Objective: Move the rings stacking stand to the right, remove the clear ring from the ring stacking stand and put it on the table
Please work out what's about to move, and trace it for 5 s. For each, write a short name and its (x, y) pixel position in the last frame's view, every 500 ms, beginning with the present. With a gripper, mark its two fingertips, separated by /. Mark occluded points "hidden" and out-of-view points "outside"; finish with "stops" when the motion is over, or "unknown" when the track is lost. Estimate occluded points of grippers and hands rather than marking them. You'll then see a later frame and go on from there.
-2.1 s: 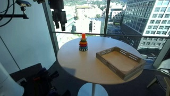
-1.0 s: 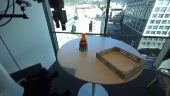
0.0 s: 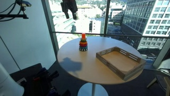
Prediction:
gripper: (75, 20)/(68, 19) (83, 20)/(76, 20) (86, 22)/(78, 20) (86, 21)/(78, 20) (86, 28)/(79, 26) (86, 31)/(79, 29) (86, 33)/(79, 31) (87, 35)/(80, 33) (85, 35)/(82, 34) (85, 35)/(82, 34) (88, 35)/(85, 34)

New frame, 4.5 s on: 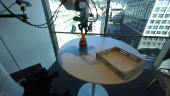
colorful ring stacking stand: (83, 43) (86, 44) (88, 45) (92, 47) (93, 48) (95, 49) (97, 49) (97, 50) (98, 50) (97, 51) (97, 51)
clear ring: (83, 39) (86, 39) (89, 40) (92, 41) (94, 42) (96, 43) (97, 43) (99, 43) (100, 43) (97, 45) (97, 45)
gripper: (85, 35)/(82, 34) (88, 35)/(84, 34) (91, 36)/(88, 35) (94, 37)/(91, 36) (97, 39)/(94, 37) (99, 40)/(96, 38) (101, 40)/(98, 38) (102, 40)/(99, 39) (103, 40)/(100, 39) (103, 39)/(97, 36) (97, 38)/(91, 34)

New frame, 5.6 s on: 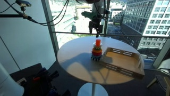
clear ring: (97, 45) (97, 45) (97, 45) (97, 45) (97, 45) (97, 45) (97, 45) (97, 45) (97, 45) (97, 42) (97, 36)
gripper: (97, 37)/(91, 34) (99, 40)/(93, 36) (98, 42)/(93, 39) (99, 43)/(94, 40) (99, 45)/(94, 42) (99, 46)/(94, 42) (99, 46)/(94, 43) (99, 47)/(94, 43) (99, 47)/(94, 43) (99, 44)/(94, 41) (99, 38)/(95, 35)

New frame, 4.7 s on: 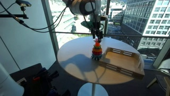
clear ring: (97, 40) (96, 34) (91, 32) (85, 35) (84, 38) (83, 39) (81, 42) (80, 45) (79, 47) (79, 49) (79, 50)
gripper: (99, 43)/(94, 39) (99, 36)/(94, 33) (93, 34)/(88, 31) (87, 37)/(82, 34) (86, 40)/(81, 38) (86, 41)/(81, 38) (85, 43)/(80, 40) (82, 46)/(77, 44) (82, 49)/(77, 47) (82, 51)/(77, 49) (81, 52)/(76, 50)

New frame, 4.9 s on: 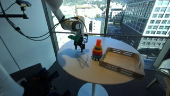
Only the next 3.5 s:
gripper: (82, 52)/(77, 50) (81, 53)/(76, 50) (81, 53)/(76, 50) (81, 50)/(75, 47) (80, 44)/(75, 42) (81, 38)/(75, 36) (81, 31)/(76, 29) (79, 26)/(73, 24)

